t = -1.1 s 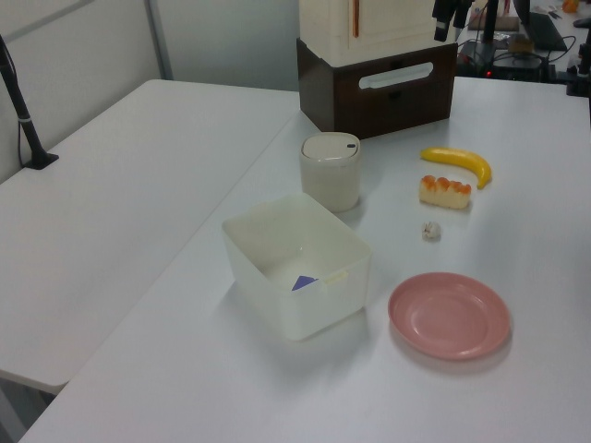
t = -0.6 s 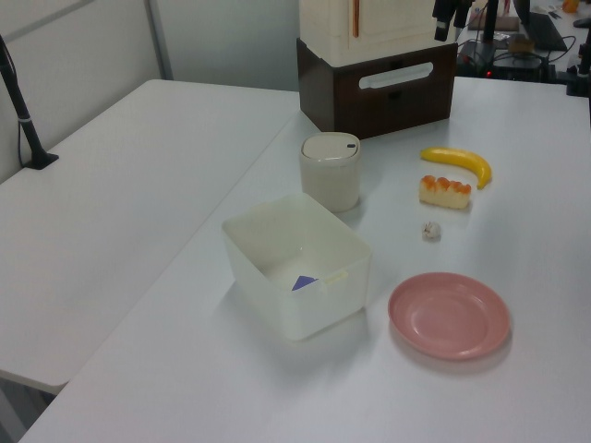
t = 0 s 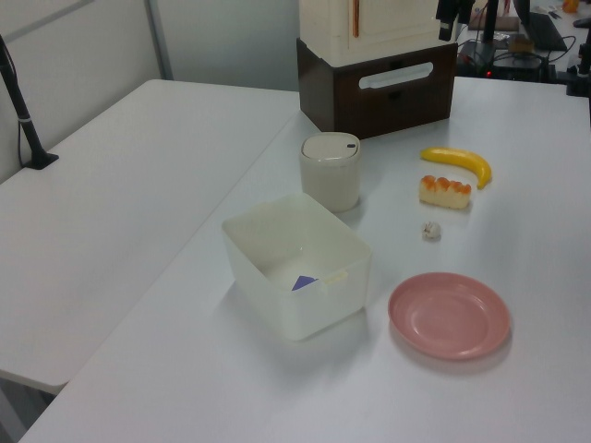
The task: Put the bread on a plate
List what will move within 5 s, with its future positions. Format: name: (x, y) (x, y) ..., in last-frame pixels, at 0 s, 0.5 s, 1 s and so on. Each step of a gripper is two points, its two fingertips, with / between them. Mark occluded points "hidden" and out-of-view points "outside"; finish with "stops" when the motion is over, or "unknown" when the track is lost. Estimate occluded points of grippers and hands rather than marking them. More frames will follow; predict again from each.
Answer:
gripper: (463, 23)/(445, 40) (464, 24)/(446, 39) (473, 28)/(455, 44) (473, 28)/(456, 45) (474, 35)/(463, 55) (467, 61)/(461, 87) (465, 88)/(460, 115) (462, 121)/(463, 150) (442, 151)/(447, 180) (443, 157)/(450, 187) (444, 175)/(451, 197)

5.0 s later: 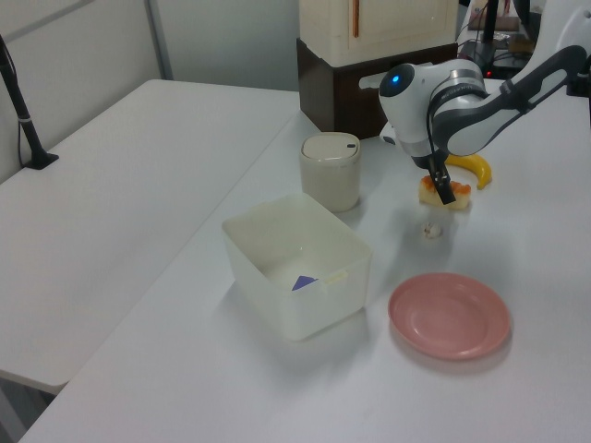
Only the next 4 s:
toy bread loaf with orange crust: (445, 192) (443, 189) (428, 169) (428, 191) (442, 248) (466, 289) (453, 293) stops
gripper: (444, 175)/(451, 197) (448, 184)/(448, 185) (432, 162)/(432, 162) (429, 181)/(429, 181) (446, 239)/(446, 239) (456, 252)/(462, 263) (446, 231)/(466, 271) (436, 124)/(434, 158) (467, 44)/(448, 58)

